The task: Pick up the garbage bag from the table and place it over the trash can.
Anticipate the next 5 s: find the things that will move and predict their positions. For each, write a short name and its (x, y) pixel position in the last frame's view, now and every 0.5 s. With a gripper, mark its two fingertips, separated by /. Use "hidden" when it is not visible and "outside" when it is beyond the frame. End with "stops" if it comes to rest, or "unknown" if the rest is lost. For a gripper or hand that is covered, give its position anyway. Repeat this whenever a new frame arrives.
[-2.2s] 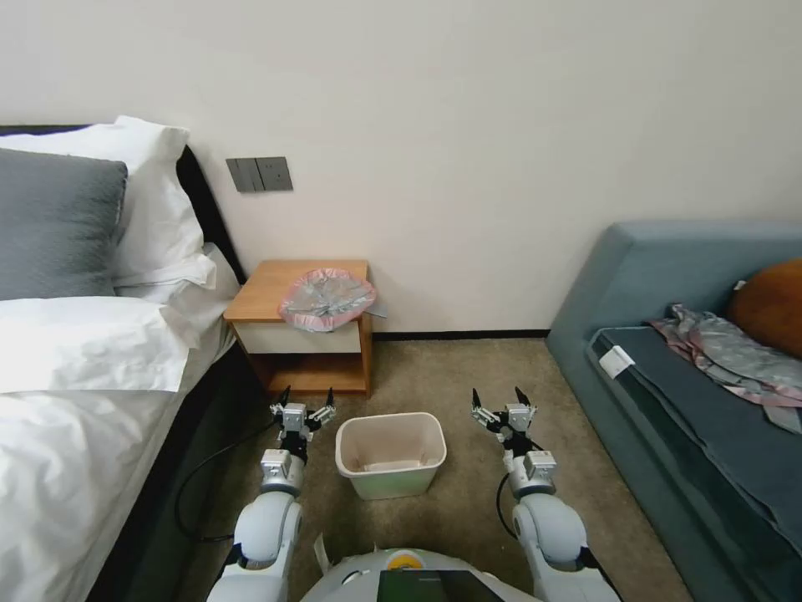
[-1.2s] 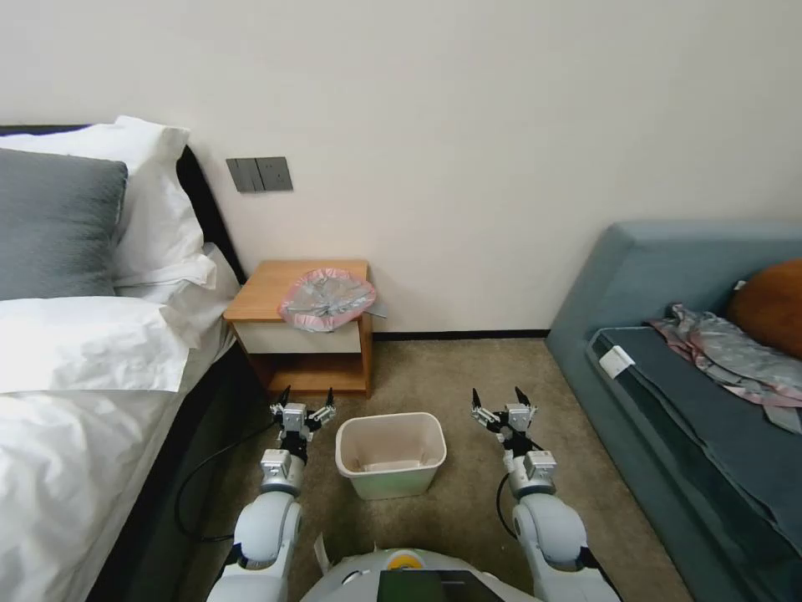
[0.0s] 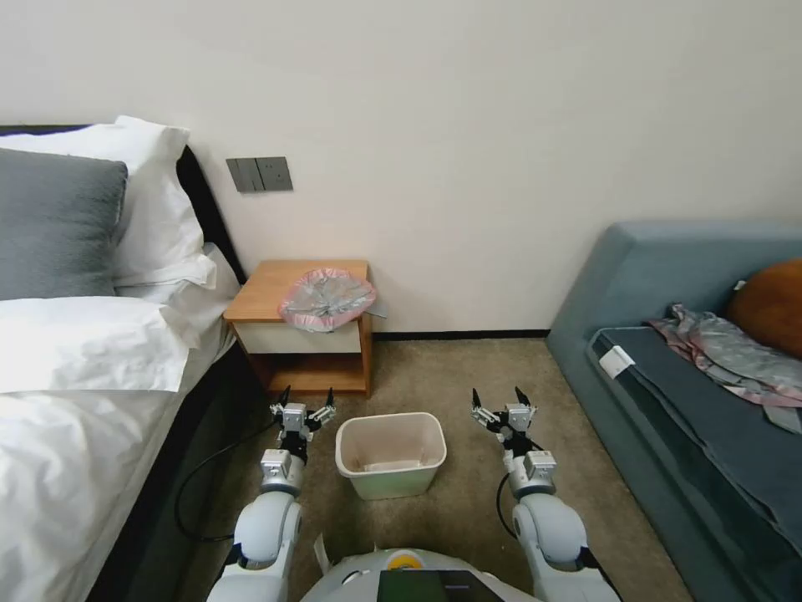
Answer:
robot's left gripper: (291, 386)/(332, 388) (263, 381)/(312, 379) (227, 386)/(286, 379) (225, 394)/(283, 386) (228, 403)/(285, 395) stops
robot's right gripper: (515, 389)/(474, 390) (544, 372)/(494, 372) (564, 362)/(510, 359) (532, 374)/(494, 362) (474, 354)/(463, 331) (418, 338)/(417, 312) (397, 336)/(398, 310) (386, 327)/(388, 303) (377, 317)/(378, 296) (375, 309)/(375, 301) (379, 303)/(379, 303)

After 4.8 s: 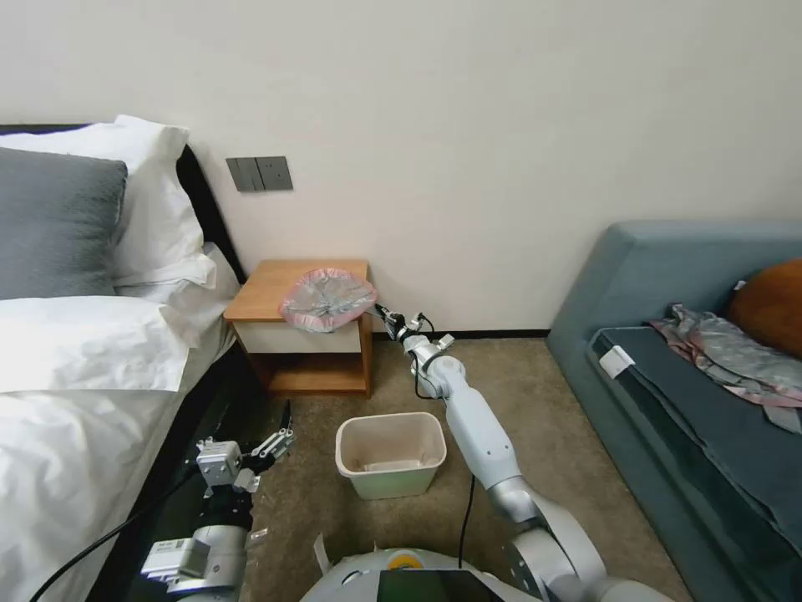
gray garbage bag with pink rim: (328, 300) (328, 319) (327, 364) (334, 395) (343, 421) (348, 447) (346, 449) (352, 444) (356, 434) stops
robot's left gripper: (230, 407)/(288, 401) (232, 401)/(290, 395) (233, 391)/(291, 386) (235, 382)/(292, 378) (237, 381)/(294, 377) (238, 381)/(294, 377) (236, 377)/(293, 373) (236, 375)/(293, 372) (251, 379)/(307, 378) (276, 399)/(321, 402) (309, 424)/(336, 428)
robot's right gripper: (376, 305)/(376, 304) (379, 314)/(379, 314) (368, 338)/(368, 338) (368, 367)/(368, 367) (390, 387)/(390, 386) (398, 417)/(398, 417) (405, 429)/(395, 423) (430, 430)/(404, 416) (443, 415)/(415, 398) (450, 408)/(425, 389) (452, 409)/(427, 390)

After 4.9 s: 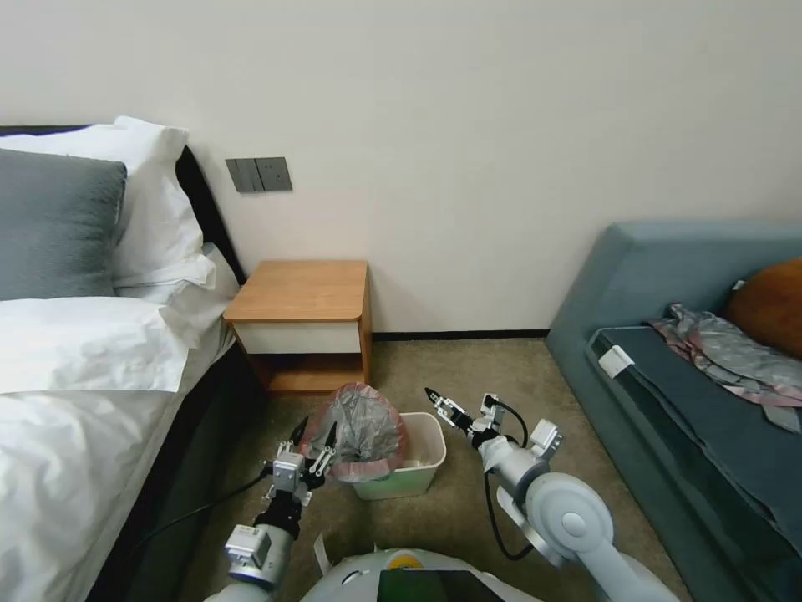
robot's left gripper: (308, 421)/(336, 425) (315, 432)/(345, 439) (317, 434)/(344, 440) (320, 436)/(348, 439) (314, 436)/(339, 435) (320, 436)/(343, 436) (325, 437)/(346, 436) (327, 437)/(345, 436) (331, 434)/(349, 434) (331, 437)/(349, 436) (334, 441)/(349, 439)
robot's right gripper: (452, 408)/(427, 389) (451, 412)/(426, 393) (452, 414)/(426, 396) (449, 417)/(422, 400) (448, 419)/(420, 403) (447, 420)/(419, 404) (447, 421)/(419, 405) stops

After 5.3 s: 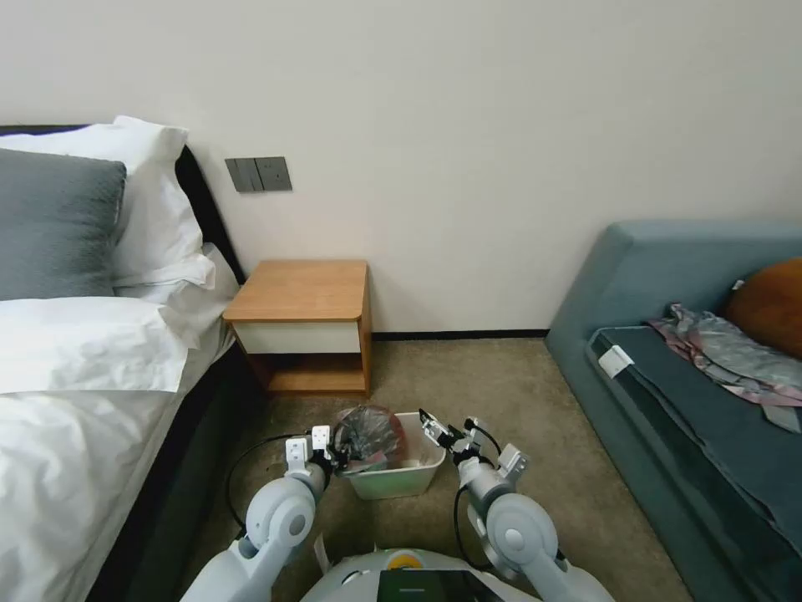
gray garbage bag with pink rim: (368, 439) (360, 428) (352, 417) (348, 416) (347, 420) (348, 417) (350, 415) (350, 416) (351, 417) (355, 413) (355, 406)
pale green trash can: (390, 454) (384, 437) (378, 420) (376, 416) (377, 420) (378, 417) (377, 414) (377, 414) (377, 416) (376, 418) (379, 423)
robot's left gripper: (337, 442)/(350, 440) (340, 441)/(343, 441) (331, 412)/(334, 411) (324, 403)/(326, 402) (324, 404)/(327, 403) (324, 400)/(327, 400) (325, 400)/(327, 400) (324, 401)/(327, 400) (324, 402)/(326, 402) (322, 406)/(324, 405) (326, 408)/(329, 408)
robot's right gripper: (448, 426)/(420, 410) (447, 422)/(420, 407) (434, 396)/(403, 389) (400, 400)/(364, 408) (396, 400)/(359, 407) (390, 394)/(354, 403) (385, 390)/(351, 400) (376, 389)/(360, 394) (369, 391)/(368, 391) (374, 379)/(374, 379) (372, 345)/(372, 345)

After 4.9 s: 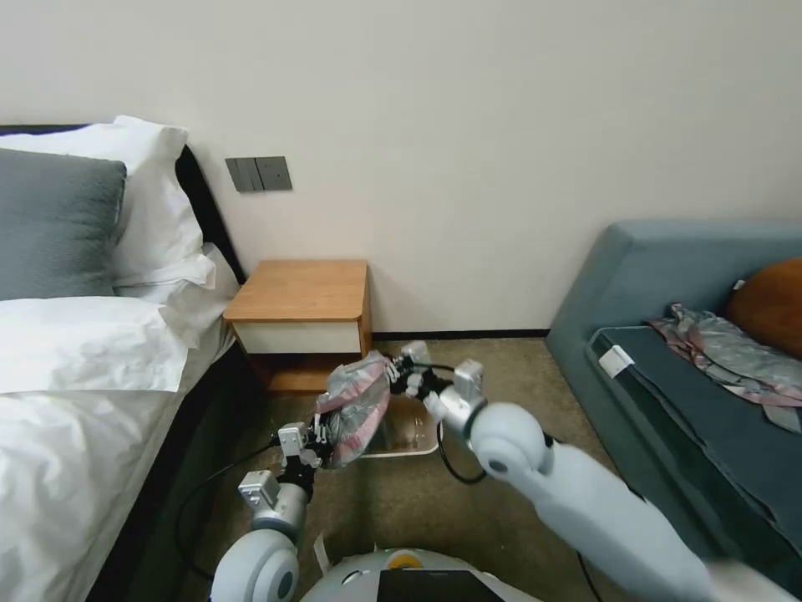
gray garbage bag with pink rim: (355, 406) (358, 403) (356, 401) (356, 401) (358, 402) (360, 403) (362, 404) (360, 399) (357, 394) (354, 390) (351, 387)
pale green trash can: (378, 423) (381, 423) (377, 418) (376, 416) (375, 416) (375, 415) (377, 416) (374, 411) (368, 405) (363, 401) (359, 397)
robot's left gripper: (326, 408)/(328, 408) (326, 405)/(329, 404) (325, 400)/(327, 399) (323, 399)/(325, 399) (328, 396)/(331, 396) (327, 395)/(329, 395) (326, 396)/(328, 395) (323, 393)/(326, 393) (317, 387)/(319, 387) (312, 387)/(315, 386) (307, 380)/(310, 380)
robot's right gripper: (371, 354)/(371, 354) (386, 348)/(386, 348) (400, 353)/(400, 353) (418, 349)/(404, 357) (449, 352)/(420, 369) (462, 355)/(433, 373) (450, 361)/(424, 367) (447, 364)/(417, 362) (402, 404)/(368, 397) (379, 411)/(350, 406) (366, 417)/(356, 416)

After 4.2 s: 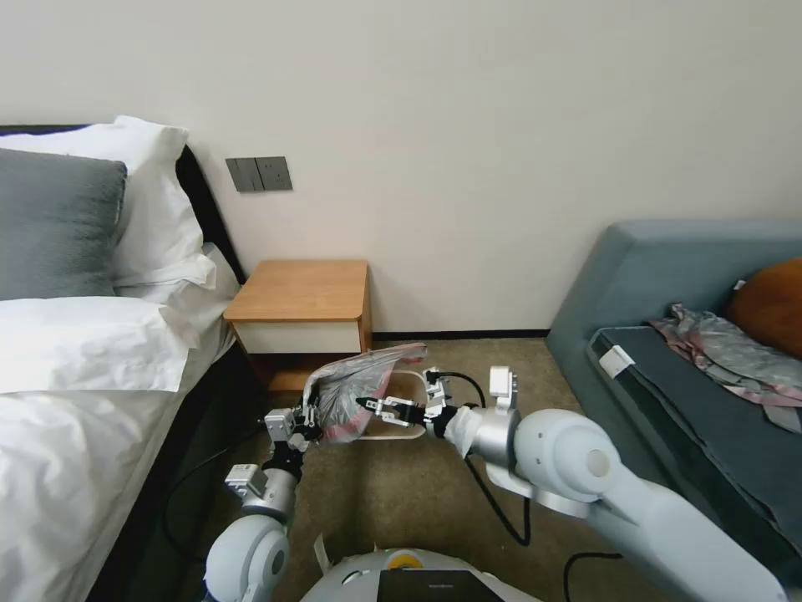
gray garbage bag with pink rim: (356, 393) (353, 389) (350, 385) (346, 381) stops
pale green trash can: (366, 404) (362, 399) (358, 395) (353, 389) (349, 387) stops
robot's left gripper: (314, 386)/(317, 386) (309, 384)/(311, 384) (306, 378)/(308, 378) (297, 378)/(299, 377) stops
robot's right gripper: (393, 408)/(358, 401) (370, 417)/(349, 414) (367, 415)/(365, 415) (378, 412)/(377, 412) (391, 415)/(391, 415) (401, 388)/(385, 393) (395, 385)/(363, 402) (378, 386)/(345, 399) (364, 384)/(350, 389) (353, 389)/(353, 389) (351, 409)/(351, 409)

